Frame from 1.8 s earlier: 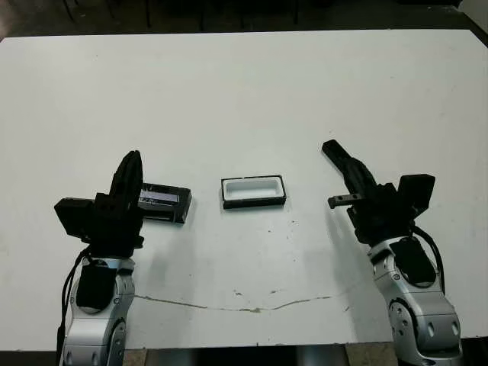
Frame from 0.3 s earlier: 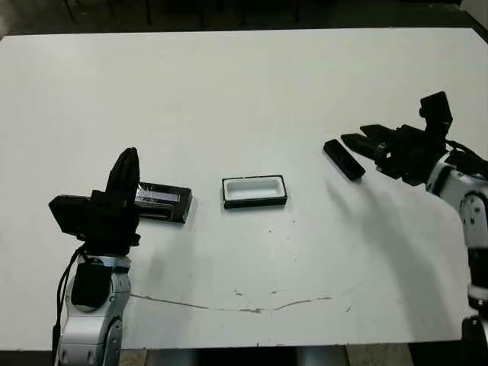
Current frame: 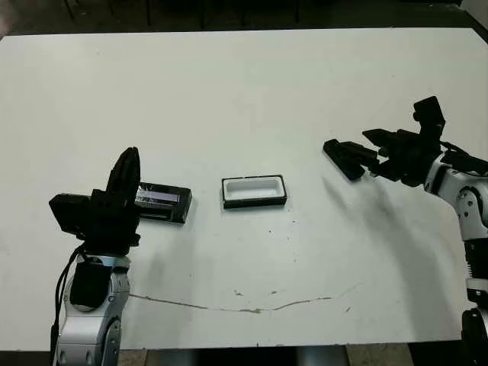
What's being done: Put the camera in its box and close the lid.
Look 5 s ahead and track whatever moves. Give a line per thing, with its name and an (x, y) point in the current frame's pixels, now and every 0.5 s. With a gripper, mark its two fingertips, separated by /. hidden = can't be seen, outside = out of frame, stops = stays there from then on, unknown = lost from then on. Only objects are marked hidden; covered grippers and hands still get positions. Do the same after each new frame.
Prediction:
slim black camera: (344, 160) (344, 160) (344, 160) (344, 160) (344, 160) (341, 157) (338, 134) (311, 115) (273, 137) (260, 162) (261, 175)
left gripper: (130, 148)/(136, 148) (130, 152)/(136, 152) (130, 154)/(136, 154) (130, 154)/(136, 154) (130, 155)/(136, 155) (128, 157)/(134, 157) (127, 159)/(133, 159) (128, 160)/(134, 160) (129, 160)/(136, 160) (132, 161)/(138, 161) (135, 163)/(141, 163)
right gripper: (336, 144)/(362, 133) (336, 156)/(369, 136) (330, 167)/(369, 147) (328, 172)/(368, 158) (333, 171)/(360, 162) (334, 166)/(354, 156) (334, 143)/(351, 131) (312, 127)/(323, 108) (279, 149)/(280, 126) (267, 173)/(265, 150) (269, 186)/(266, 164)

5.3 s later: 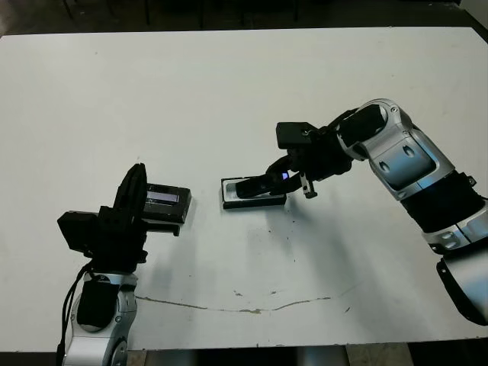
slim black camera: (262, 184) (255, 186) stops
left gripper: (137, 164)/(143, 164) (138, 166)/(144, 166) (137, 168)/(143, 168) (138, 169)/(144, 169) (137, 169)/(143, 169) (139, 164)/(145, 172) (149, 152)/(154, 179) (158, 140)/(163, 187) (157, 151)/(152, 204) (146, 165)/(139, 217) (138, 170)/(129, 220)
right gripper: (270, 194)/(266, 172) (262, 196)/(258, 176) (257, 197)/(254, 178) (258, 199)/(250, 169) (260, 174)/(263, 127) (273, 147)/(289, 98) (305, 146)/(316, 116) (336, 144)/(342, 134) (342, 143)/(346, 138) (339, 148)/(344, 142) (336, 154)/(341, 148)

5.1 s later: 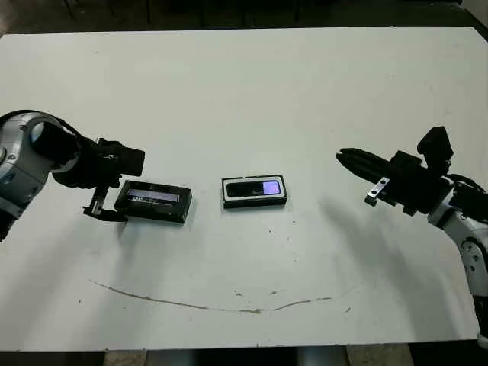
black box lid with label: (153, 202) (154, 202) (157, 200) (159, 197) (159, 194) (158, 161) (179, 164) (206, 173) (219, 179) (227, 180) (233, 179)
left gripper: (137, 171)/(127, 220) (138, 171)/(128, 217) (141, 173)/(131, 212) (142, 174)/(134, 208) (140, 175)/(136, 206) (134, 160)/(141, 190) (154, 169)/(165, 196) (179, 183)/(195, 206) (190, 188)/(207, 210) (198, 186)/(212, 209) (205, 184)/(218, 209)
right gripper: (335, 156)/(340, 149) (337, 160)/(341, 155) (337, 165)/(341, 160) (336, 169)/(340, 163) (334, 172)/(338, 166) (331, 172)/(335, 167) (331, 169)/(335, 163) (335, 158)/(339, 153) (338, 152)/(343, 147) (338, 155)/(343, 149) (339, 159)/(344, 153)

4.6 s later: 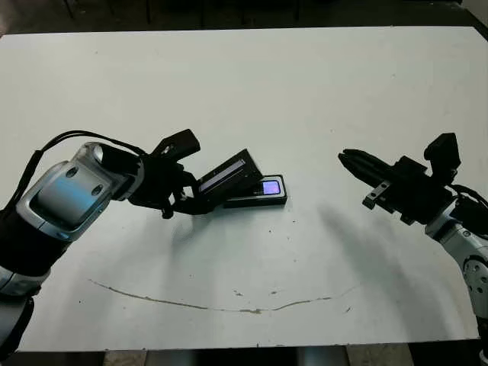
black box lid with label: (228, 179) (235, 179) (241, 179) (250, 178) (255, 178) (258, 181) (260, 185) (261, 190) (260, 191) (258, 191) (255, 191)
left gripper: (199, 185)/(213, 209) (207, 183)/(220, 208) (213, 182)/(225, 208) (223, 181)/(233, 207) (227, 181)/(236, 206) (230, 181)/(236, 206) (233, 180)/(239, 207) (235, 180)/(241, 208) (221, 175)/(228, 208) (196, 167)/(203, 209) (171, 159)/(178, 209)
right gripper: (338, 156)/(343, 150) (339, 159)/(344, 154) (341, 162)/(346, 157) (342, 161)/(347, 156) (343, 159)/(348, 153) (346, 156)/(351, 151) (346, 157)/(352, 151) (347, 158)/(352, 153) (346, 160)/(351, 155) (345, 161)/(350, 157) (343, 163)/(348, 159)

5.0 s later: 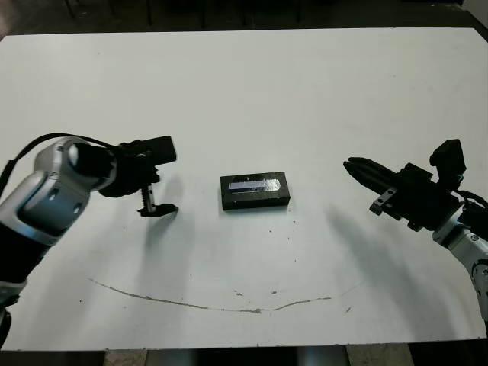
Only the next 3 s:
left gripper: (171, 159)/(178, 209) (184, 102)/(217, 142) (258, 129)/(275, 135) (275, 181)/(281, 182) (234, 152)/(240, 154) (184, 121)/(190, 123) (114, 91)/(120, 91)
right gripper: (343, 163)/(348, 159) (348, 153)/(355, 149) (354, 149)/(361, 146) (353, 153)/(360, 150) (352, 146)/(359, 143) (350, 137)/(358, 134) (348, 120)/(355, 118)

